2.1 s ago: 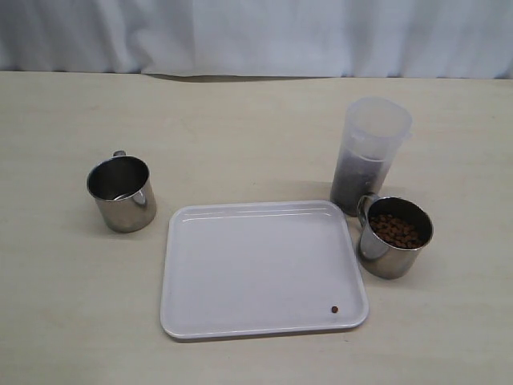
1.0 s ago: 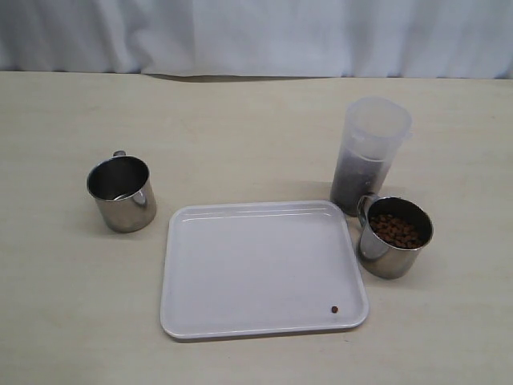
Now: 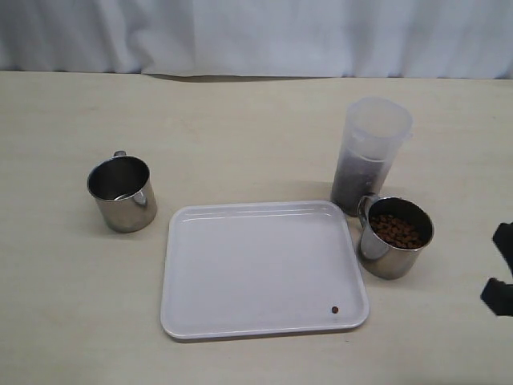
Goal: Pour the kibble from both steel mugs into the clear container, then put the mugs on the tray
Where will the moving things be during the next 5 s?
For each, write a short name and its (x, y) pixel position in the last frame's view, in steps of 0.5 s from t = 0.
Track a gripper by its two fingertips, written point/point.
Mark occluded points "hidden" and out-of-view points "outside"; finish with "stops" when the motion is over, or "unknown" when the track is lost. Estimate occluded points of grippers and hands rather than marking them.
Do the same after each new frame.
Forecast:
robot's right gripper: (498, 233)/(503, 233) (450, 266)/(456, 265) (411, 282)/(453, 271) (406, 263)/(448, 250) (393, 275)/(442, 257) (385, 277)/(432, 260) (382, 275)/(429, 258) (396, 262)/(446, 250) (382, 255)/(430, 240) (372, 265)/(418, 251) (367, 246)/(411, 235)

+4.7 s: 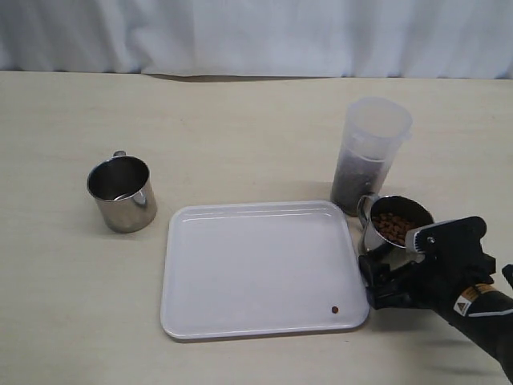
steel mug with kibble: (395, 235) (394, 233) (394, 229) (393, 229) (397, 232) (422, 230) (466, 194) (476, 132) (474, 109) (473, 86) (465, 68)
robot's right gripper: (371, 259)/(416, 246) (368, 242)/(413, 231) (363, 234)/(407, 222) (362, 235)/(407, 223) (363, 235)/(401, 224) (394, 234)/(437, 226) (438, 196)/(487, 184) (456, 133)/(507, 114) (482, 75)/outside (470, 78)/outside (455, 67)/(495, 25)

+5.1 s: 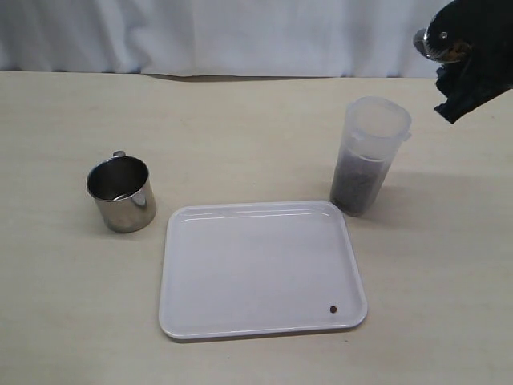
steel mug with kibble: (463, 66) (446, 61) (440, 52) (429, 51) (424, 50) (421, 48) (418, 47) (419, 45) (419, 43) stops
robot's right gripper: (449, 66)/(488, 22) (435, 63)/(469, 15) (430, 60)/(459, 9) (421, 73)/(442, 22) (420, 69)/(435, 17) (418, 67)/(429, 14) (417, 65)/(424, 12) (418, 63)/(424, 10) (419, 57)/(423, 4) (418, 61)/(421, 10) (417, 59)/(417, 8)

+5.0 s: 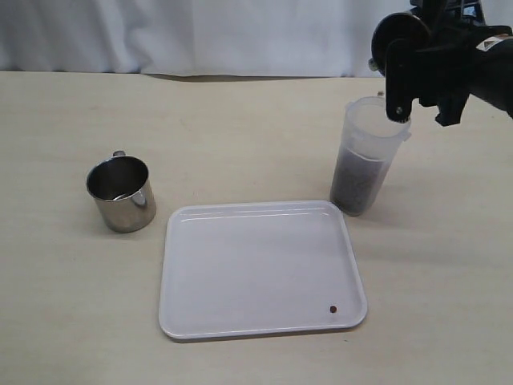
steel mug with kibble: (415, 43) (419, 45) (416, 44) (411, 43) (410, 40) (411, 34) (406, 42) (404, 37) (403, 29) (405, 20) (402, 18)
robot's right gripper: (417, 59)/(417, 8) (423, 60)/(421, 10) (420, 59)/(415, 11) (418, 57)/(411, 9) (418, 51)/(410, 4) (418, 42)/outside (414, 49)/(404, 5) (414, 44)/outside (415, 30)/outside (416, 21)/outside (415, 17)/outside

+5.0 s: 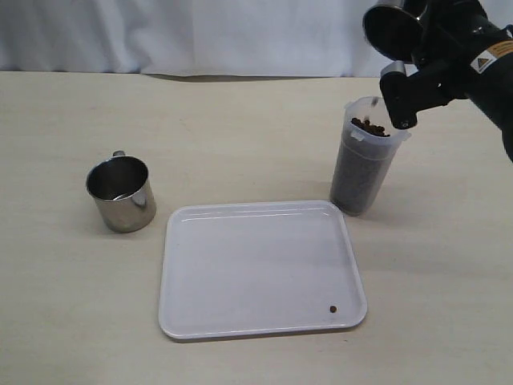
steel mug with kibble: (402, 18) (400, 26) (397, 34) (400, 11) (397, 38) (405, 40) (399, 45) (403, 52) (439, 61) (483, 71) (511, 66)
robot's right gripper: (415, 17)/outside (412, 23)/outside (408, 33)/outside (413, 5)/outside (408, 43)/(393, 1) (414, 48)/(403, 4) (390, 54)/(377, 11) (399, 64)/(392, 17) (422, 83)/(444, 29) (460, 77)/outside (477, 69)/outside

